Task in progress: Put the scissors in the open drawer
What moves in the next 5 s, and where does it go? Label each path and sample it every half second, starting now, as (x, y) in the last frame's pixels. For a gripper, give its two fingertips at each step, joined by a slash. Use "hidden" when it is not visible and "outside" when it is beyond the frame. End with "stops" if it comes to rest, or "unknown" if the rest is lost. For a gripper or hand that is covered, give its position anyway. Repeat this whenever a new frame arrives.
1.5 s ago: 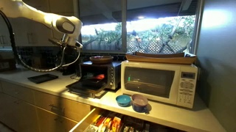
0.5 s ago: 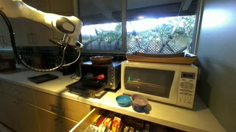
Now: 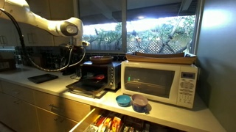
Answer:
gripper: (81, 68)/(75, 66) (87, 72)/(84, 69) (89, 73)/(87, 69) (92, 74)/(91, 71) (93, 78)/(92, 74) (93, 80)/(92, 76) (93, 78)/(93, 75) (94, 78)/(93, 76) (94, 79)/(93, 77) (94, 78)/(94, 77) (94, 77)/(93, 76)

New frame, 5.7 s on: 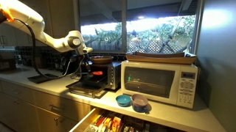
red-handled scissors: (94, 73) (99, 70) (111, 79) (117, 94) (121, 112) (126, 130) (128, 131) hidden hidden hidden hidden
gripper: (91, 73)/(90, 73) (95, 70)/(95, 70) (107, 78)/(108, 77) (114, 92)/(115, 90) (113, 110)/(116, 108) (123, 130)/(126, 128) (125, 130)/(127, 128) outside outside outside outside/(126, 130)

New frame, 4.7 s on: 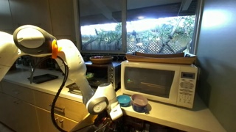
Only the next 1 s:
gripper: outside outside/(126, 131) outside/(118, 124)

